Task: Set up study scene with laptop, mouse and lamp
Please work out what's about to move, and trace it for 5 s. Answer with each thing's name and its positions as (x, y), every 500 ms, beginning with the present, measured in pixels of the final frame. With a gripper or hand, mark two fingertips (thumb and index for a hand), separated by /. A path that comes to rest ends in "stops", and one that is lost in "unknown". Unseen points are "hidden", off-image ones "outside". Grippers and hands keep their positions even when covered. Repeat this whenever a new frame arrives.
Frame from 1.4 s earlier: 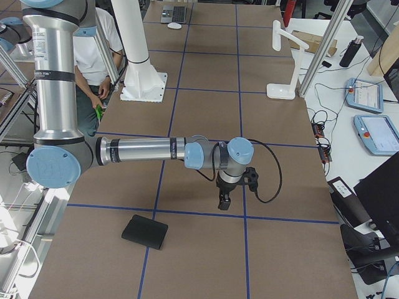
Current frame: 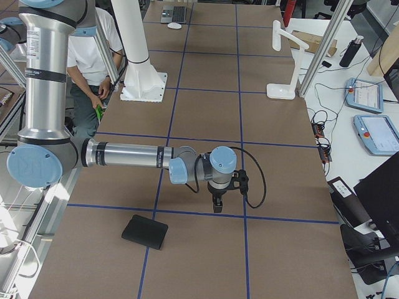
robot's left gripper: outside/(220, 1) outside/(220, 1) outside/(218, 0) outside outside outside outside outside stops
robot's right gripper: (215, 188)/(216, 208) (217, 188)/(219, 208) (219, 186)/(222, 207) (218, 187)/(220, 207) (217, 187)/(219, 207) (217, 184)/(220, 205) (218, 184)/(221, 204) (220, 183)/(224, 203) stops

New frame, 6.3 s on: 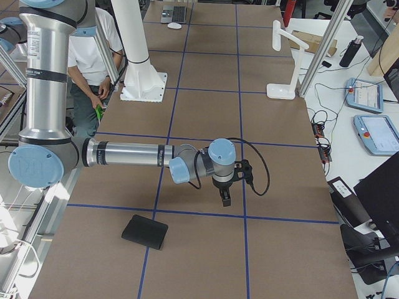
grey laptop: (176, 13) (176, 13) (177, 13) (178, 13) (183, 12) (193, 10) (208, 11) (221, 27) (226, 46) (222, 64) (217, 81)
robot's left gripper: outside outside outside outside outside outside outside outside (234, 15)/(235, 15) (234, 35)/(235, 35) (232, 54)/(233, 54)
robot's right gripper: (221, 183)/(226, 203) (221, 183)/(226, 202) (221, 182)/(226, 202) (220, 179)/(224, 199) (219, 179)/(223, 198) (219, 179)/(223, 198) (218, 178)/(221, 198) (218, 179)/(221, 200) (218, 182)/(220, 202) (217, 184)/(219, 204) (216, 187)/(218, 208)

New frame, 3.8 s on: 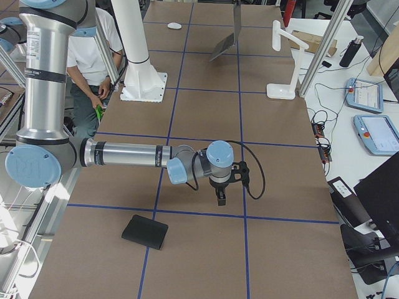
grey laptop: (228, 38) (223, 56) (219, 74) (219, 86) (229, 87) (235, 86) (236, 86) (237, 86) stops
robot's left gripper: (237, 5)/(237, 5) (233, 26)/(234, 26) (231, 46)/(232, 46) (238, 60)/(239, 60) (250, 62)/(251, 62) (253, 64)/(254, 64) (254, 64)/(254, 64) (254, 64)/(256, 64) (251, 62)/(258, 62) (241, 46)/(256, 45) (224, 30)/(237, 32)
robot's right gripper: (218, 181)/(221, 201) (218, 183)/(220, 203) (217, 185)/(219, 205) (215, 189)/(217, 209) (215, 191)/(216, 211) (213, 194)/(214, 215) (213, 195)/(214, 216) (213, 196)/(214, 216) (213, 195)/(214, 216) stops

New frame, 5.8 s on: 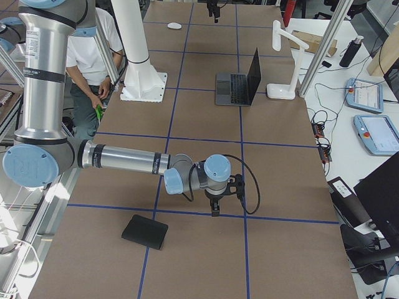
robot's left gripper: (209, 15)/(211, 22) (208, 12)/(208, 18) (213, 4)/(210, 10) outside/(212, 2) outside/(211, 2) outside/(211, 1) outside stops
robot's right gripper: (208, 194)/(210, 214) (194, 203)/(200, 224) (191, 206)/(197, 227) (189, 207)/(195, 228) (179, 211)/(186, 231) (170, 213)/(180, 232) (165, 215)/(175, 234) (167, 217)/(177, 236) (162, 219)/(171, 237) (158, 220)/(166, 238) (157, 222)/(166, 238)

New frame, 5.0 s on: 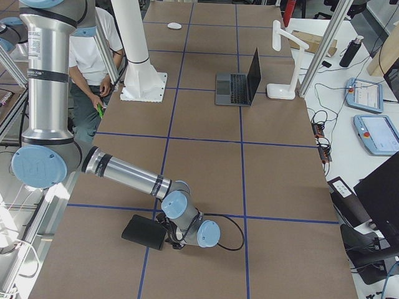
black mouse pad: (145, 232) (145, 232) (145, 232) (144, 232) (144, 232) (144, 232) (143, 231) (142, 230) (142, 229) (153, 218) (179, 190)
hand on the right: (100, 91)/(102, 96) (107, 85)/(108, 90) (114, 79)/(115, 83) (115, 77)/(116, 81) (115, 76)/(115, 80) (108, 80)/(109, 84) (104, 83)/(106, 87) (104, 85)/(105, 89) stops
robot's right gripper: (157, 222)/(166, 238) (156, 222)/(166, 239) (152, 225)/(162, 241) (148, 226)/(158, 242) (149, 224)/(159, 241) (149, 222)/(158, 238) (151, 221)/(157, 233) (153, 223)/(156, 229) (156, 225)/(156, 225) (166, 203)/(166, 203) (187, 179)/(187, 179)

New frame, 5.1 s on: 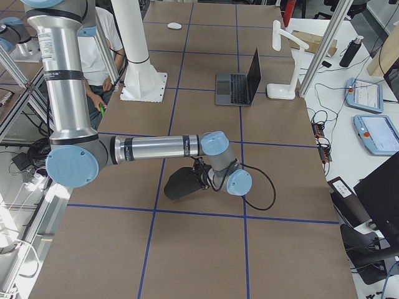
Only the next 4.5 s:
black mouse pad: (185, 183) (196, 166) (208, 149) (219, 133) (220, 129) (221, 126) stops
robot's right gripper: (192, 172)/(192, 172) (208, 149)/(208, 149) (217, 127)/(217, 127) (224, 117)/(224, 117) (229, 109)/(229, 109) (237, 97)/(236, 107) (251, 89)/(249, 105) (257, 99)/(253, 115) (248, 118)/(242, 135) (238, 134)/(235, 153)

